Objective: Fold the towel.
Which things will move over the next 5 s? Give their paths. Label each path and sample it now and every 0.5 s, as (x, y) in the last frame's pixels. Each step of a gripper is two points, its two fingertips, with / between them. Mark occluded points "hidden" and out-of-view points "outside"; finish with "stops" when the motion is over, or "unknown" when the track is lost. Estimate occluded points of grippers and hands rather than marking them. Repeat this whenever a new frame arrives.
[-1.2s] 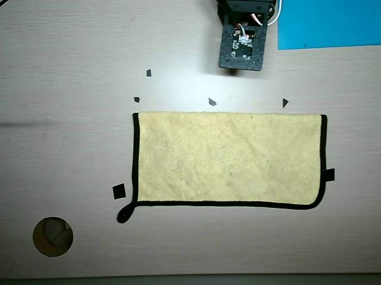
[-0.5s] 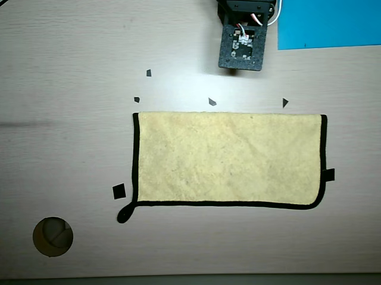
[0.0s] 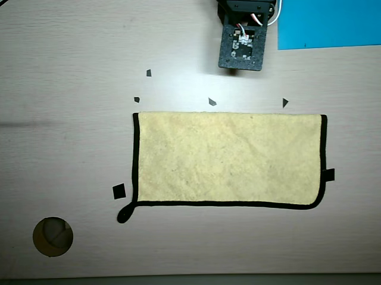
gripper: (233, 32)/(233, 32) (233, 32)/(233, 32) (233, 32)/(233, 32) (233, 32)/(233, 32) (233, 33)/(233, 33) (220, 50)/(222, 51) (180, 74)/(181, 85) (156, 101)/(149, 123) (152, 114)/(144, 137) (152, 124)/(148, 143) (156, 123)/(156, 123)

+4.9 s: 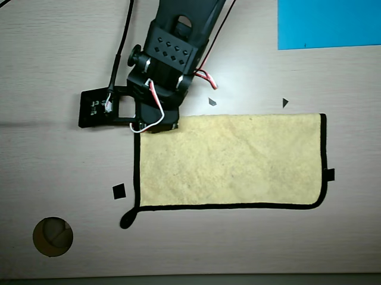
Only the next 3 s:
yellow towel with black trim: (231, 162) (238, 162) (255, 164) (277, 168) (288, 159) (298, 161) (296, 156)
gripper: (153, 125)/(153, 125) (169, 133)/(169, 134) (218, 142)/(218, 142) (293, 140)/(293, 140) (323, 134)/(324, 134) (346, 151)/(347, 151) (343, 144)/(357, 143)

